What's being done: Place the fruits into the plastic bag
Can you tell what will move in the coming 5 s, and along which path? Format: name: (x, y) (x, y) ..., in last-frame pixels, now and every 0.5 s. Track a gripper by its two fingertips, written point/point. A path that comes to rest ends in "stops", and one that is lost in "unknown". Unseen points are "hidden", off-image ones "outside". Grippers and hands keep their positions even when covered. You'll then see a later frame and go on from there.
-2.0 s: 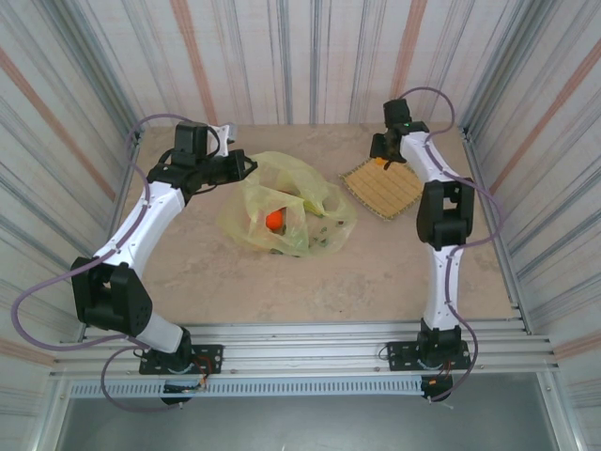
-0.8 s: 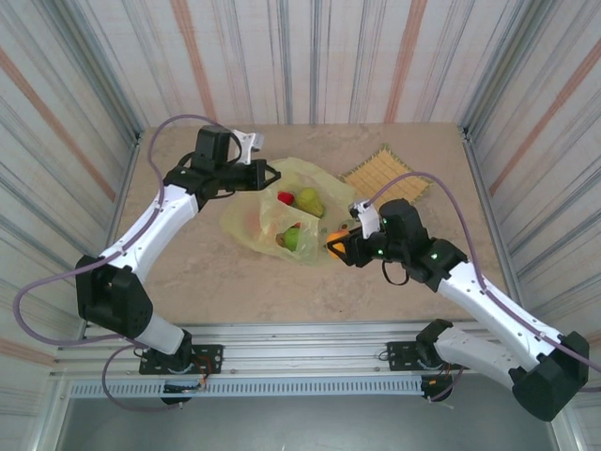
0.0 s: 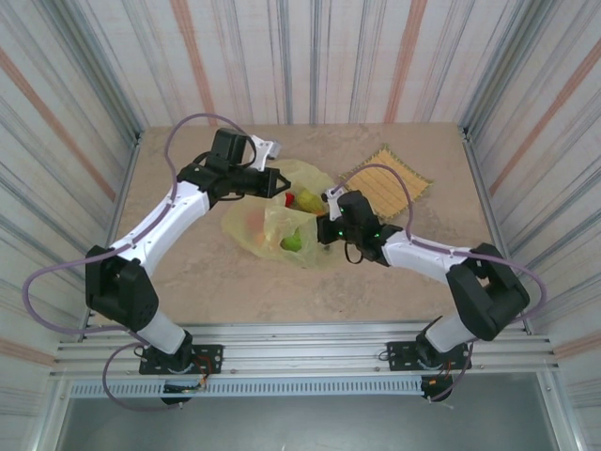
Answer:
orange fruit: (326, 221) (297, 204) (281, 199) (285, 208) (286, 210) (286, 210) (286, 210) (286, 210) (286, 210) (289, 210) (304, 202)
yellow-green plastic bag: (286, 214) (285, 209) (284, 205) (284, 204) (285, 203) (285, 203) (285, 203) (285, 203) (285, 203) (288, 202) (299, 199)
robot's left gripper: (288, 185)/(289, 185) (272, 173)/(272, 173) (268, 171)/(268, 171) (266, 171)/(266, 171) stops
robot's right gripper: (307, 223)/(322, 218) (278, 202)/(294, 200) (268, 196)/(290, 194) (270, 195)/(296, 192) (290, 207)/(316, 199) (328, 225)/(349, 216) (346, 210)/(373, 200) (340, 217)/(364, 217) (331, 221)/(341, 227) (335, 221)/(336, 221) (339, 195)/(340, 195)

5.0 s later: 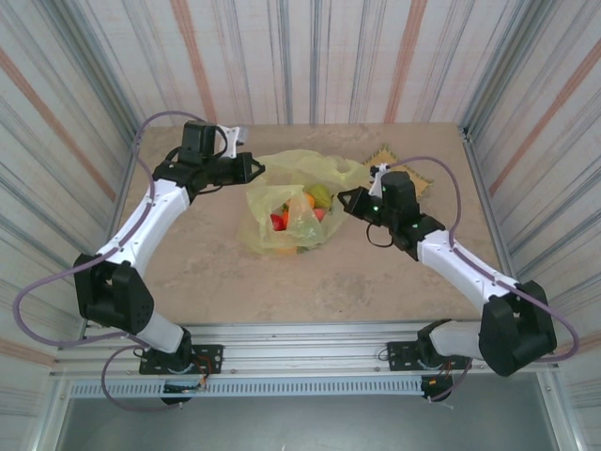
orange fruit: (304, 202) (308, 182) (293, 202) (289, 209) (286, 205) (283, 207) (280, 212) stops
yellow-green plastic bag: (299, 199) (298, 181) (294, 197) (295, 201) (295, 196) (295, 196) (297, 199) stops
robot's left gripper: (263, 169)/(263, 169) (248, 152)/(248, 152) (264, 176)/(265, 176) (264, 183)/(264, 183) (252, 173)/(252, 173) (256, 179)/(256, 179) (260, 175)/(261, 175) (248, 177)/(261, 170) (212, 170)/(235, 161) (192, 213)/(218, 201) (169, 219)/(202, 208)
robot's right gripper: (339, 196)/(339, 196) (344, 155)/(345, 156) (324, 174)/(324, 174) (322, 186)/(322, 186) (332, 164)/(333, 165) (328, 176)/(329, 176) (332, 171)/(333, 172) (336, 166)/(347, 170) (372, 151)/(392, 158) (402, 184)/(434, 195) (414, 213)/(446, 225)

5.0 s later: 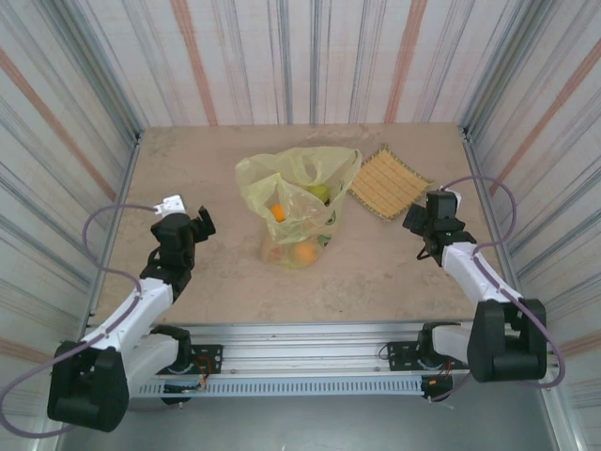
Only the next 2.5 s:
robot's left gripper: (169, 219)/(202, 209) (165, 223)/(198, 217) (175, 216)/(206, 213) (183, 213)/(213, 213) stops
robot's right gripper: (414, 213)/(446, 225) (412, 212)/(444, 220) (406, 208)/(439, 212) (402, 210)/(432, 214) (401, 206)/(432, 209) (401, 206)/(432, 209)

